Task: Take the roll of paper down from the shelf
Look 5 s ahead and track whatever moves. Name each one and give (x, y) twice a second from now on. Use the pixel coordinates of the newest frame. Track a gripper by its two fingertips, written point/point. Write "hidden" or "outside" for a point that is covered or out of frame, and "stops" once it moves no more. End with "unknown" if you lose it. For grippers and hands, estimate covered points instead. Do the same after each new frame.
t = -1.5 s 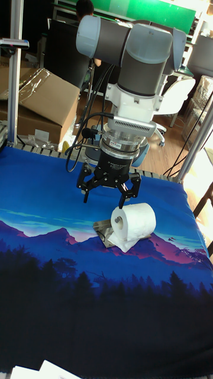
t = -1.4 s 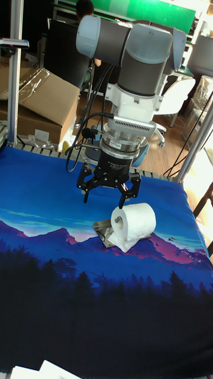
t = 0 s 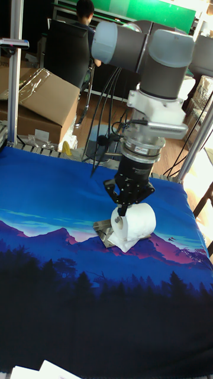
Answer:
black two-finger gripper: (120, 215)/(123, 215) (124, 215)/(127, 206) (127, 214)/(130, 198) (133, 213)/(130, 195) (140, 212)/(130, 193) (145, 212)/(130, 193) (142, 215)/(126, 197) (139, 217)/(125, 200) (137, 219)/(124, 202) (137, 220)/(123, 203) (138, 221)/(124, 203)

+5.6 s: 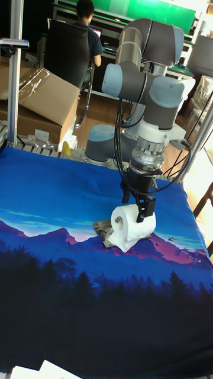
white toilet paper roll: (133, 223) (134, 224) (134, 224) (134, 225) (134, 225) (130, 223) (123, 222) (110, 222) (89, 221) (75, 224) (63, 228)
metal paper roll holder: (122, 227) (122, 227) (122, 227) (123, 227) (123, 227) (122, 226) (121, 225) (119, 223) stops
black two-finger gripper: (140, 222)/(125, 203) (140, 222)/(125, 203) (140, 223)/(125, 204) (139, 225)/(125, 206) (138, 228)/(125, 208) (134, 227)/(121, 207) (128, 225)/(115, 206) (114, 226)/(100, 206) (94, 224)/(81, 203) (83, 220)/(74, 201) (75, 217)/(70, 200)

